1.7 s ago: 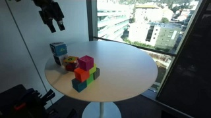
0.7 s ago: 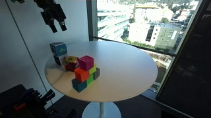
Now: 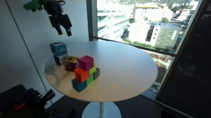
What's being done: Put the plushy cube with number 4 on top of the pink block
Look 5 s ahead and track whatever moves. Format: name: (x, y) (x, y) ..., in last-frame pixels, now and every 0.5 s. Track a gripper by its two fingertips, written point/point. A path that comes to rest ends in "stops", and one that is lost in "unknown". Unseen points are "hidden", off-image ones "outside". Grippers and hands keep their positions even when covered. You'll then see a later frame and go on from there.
gripper: (70, 36)/(61, 35) (67, 37)/(60, 35) (65, 37)/(58, 35) (60, 39)/(54, 37) (58, 42)/(53, 40) (58, 42)/(53, 40) (58, 42)/(52, 40) (60, 44)/(54, 42) (60, 44)/(54, 42) stops

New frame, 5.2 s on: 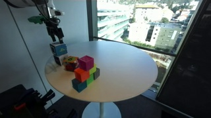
blue plush cube with number 4: (58, 49) (58, 49) (58, 49) (58, 49) (59, 50) (59, 49) (60, 44) (64, 39) (67, 36) (70, 34) (72, 33)
gripper: (62, 43)/(55, 42) (61, 44)/(55, 42) (61, 44)/(55, 43) (61, 45)/(54, 44) (60, 47)/(54, 46) (59, 48)/(56, 47) (58, 42)/(57, 42) (62, 37)/(60, 37) (68, 34)/(66, 34) (71, 31)/(69, 30) (72, 30)/(70, 30)

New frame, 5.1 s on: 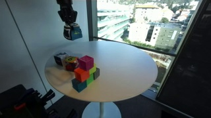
blue plush cube with number 4: (73, 32) (73, 32) (76, 31) (79, 31) (80, 33) (80, 37) (81, 41) (83, 45) (85, 47) (85, 48) (85, 50)
gripper: (72, 30)/(70, 30) (72, 31)/(70, 30) (74, 29)/(72, 29) (78, 29)/(76, 28) (78, 31)/(76, 31) (79, 36)/(76, 35) (79, 40)/(76, 39) (82, 43)/(80, 42) (84, 45)/(82, 44) (84, 46)/(82, 45) (83, 48)/(81, 47)

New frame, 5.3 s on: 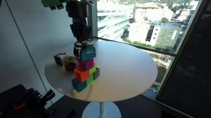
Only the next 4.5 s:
gripper: (83, 49)/(81, 48) (83, 50)/(81, 49) (85, 51)/(79, 48) (87, 50)/(78, 45) (88, 47)/(78, 42) (88, 43)/(78, 38) (89, 37)/(79, 33) (85, 28)/(75, 25) (79, 18)/(68, 17) (73, 5)/(61, 6)

